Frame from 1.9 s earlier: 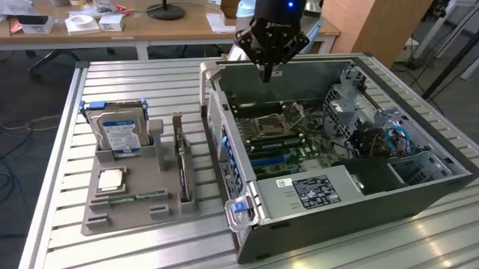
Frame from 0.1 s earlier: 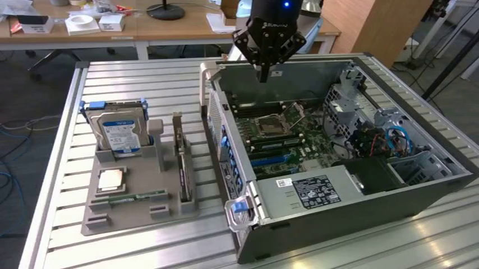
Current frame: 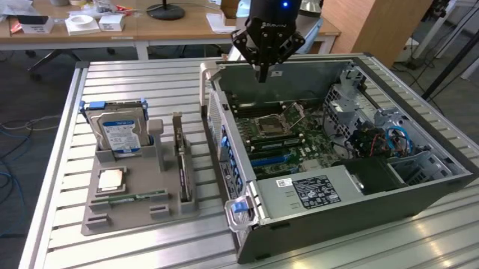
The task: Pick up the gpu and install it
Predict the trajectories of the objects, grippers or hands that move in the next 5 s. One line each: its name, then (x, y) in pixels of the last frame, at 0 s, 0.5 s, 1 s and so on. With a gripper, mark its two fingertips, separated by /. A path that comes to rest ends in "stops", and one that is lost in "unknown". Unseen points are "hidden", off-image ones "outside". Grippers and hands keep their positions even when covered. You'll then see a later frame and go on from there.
gripper: (259, 80)/(259, 80) (254, 80)/(254, 80) (248, 81)/(248, 81) (242, 81)/(241, 81) (234, 82)/(234, 82) (227, 83)/(227, 83) (219, 84)/(219, 84) (212, 85)/(212, 85) (204, 85)/(204, 85) (197, 86)/(197, 86) (189, 87)/(189, 87)

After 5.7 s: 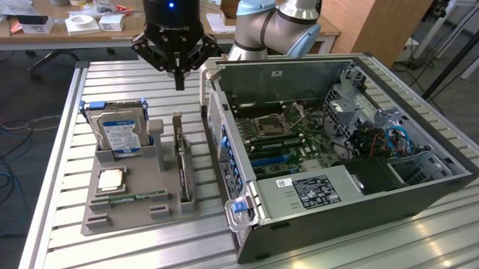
gripper: (179, 88)/(179, 88) (176, 88)/(176, 88) (176, 88)/(176, 88) (176, 90)/(176, 90) (177, 92)/(176, 92) (177, 93)/(177, 93) (177, 95)/(177, 95) (177, 97)/(177, 97) (178, 99)/(177, 99) (178, 101)/(178, 101) (178, 103)/(178, 103)

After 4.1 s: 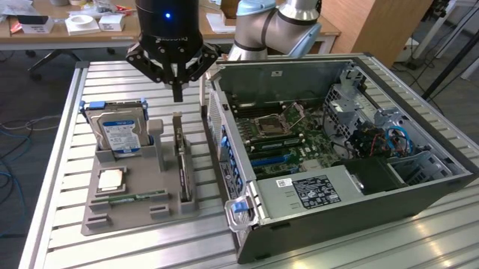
gripper: (178, 100)/(178, 100) (178, 102)/(178, 102) (178, 104)/(178, 104) (178, 105)/(178, 105) (178, 105)/(178, 105) (178, 105)/(178, 105) (181, 105)/(175, 105) (187, 104)/(169, 105) (188, 105)/(168, 106) (188, 109)/(169, 110) (188, 113)/(169, 114)

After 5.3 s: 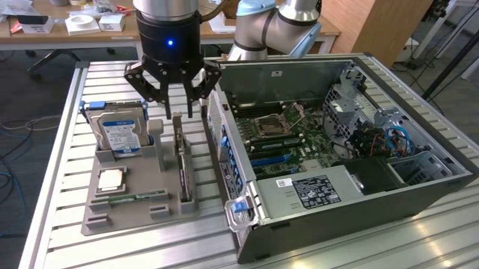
gripper: (188, 115)/(170, 116) (189, 119)/(170, 120) (189, 122)/(170, 124) (189, 124)/(171, 126) (189, 124)/(170, 126) (191, 124)/(168, 125) (191, 126)/(169, 128) (191, 130)/(169, 132) (191, 133)/(170, 135) stops

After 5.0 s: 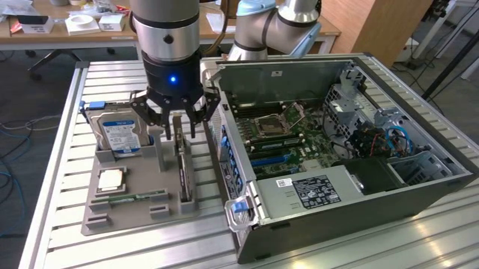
gripper: (191, 135)/(170, 137) (191, 137)/(169, 139) (191, 138)/(169, 140) (191, 142)/(170, 144) (191, 144)/(170, 146) (191, 147)/(170, 149) (191, 150)/(171, 152) (191, 152)/(171, 154) stops

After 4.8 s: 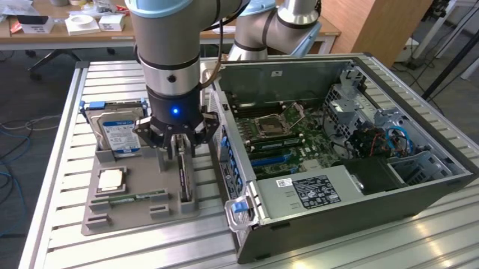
gripper: (192, 155)/(171, 157) (192, 155)/(171, 157) (192, 158)/(171, 160) (192, 160)/(171, 162) (191, 162)/(171, 164) (191, 164)/(171, 165) stops

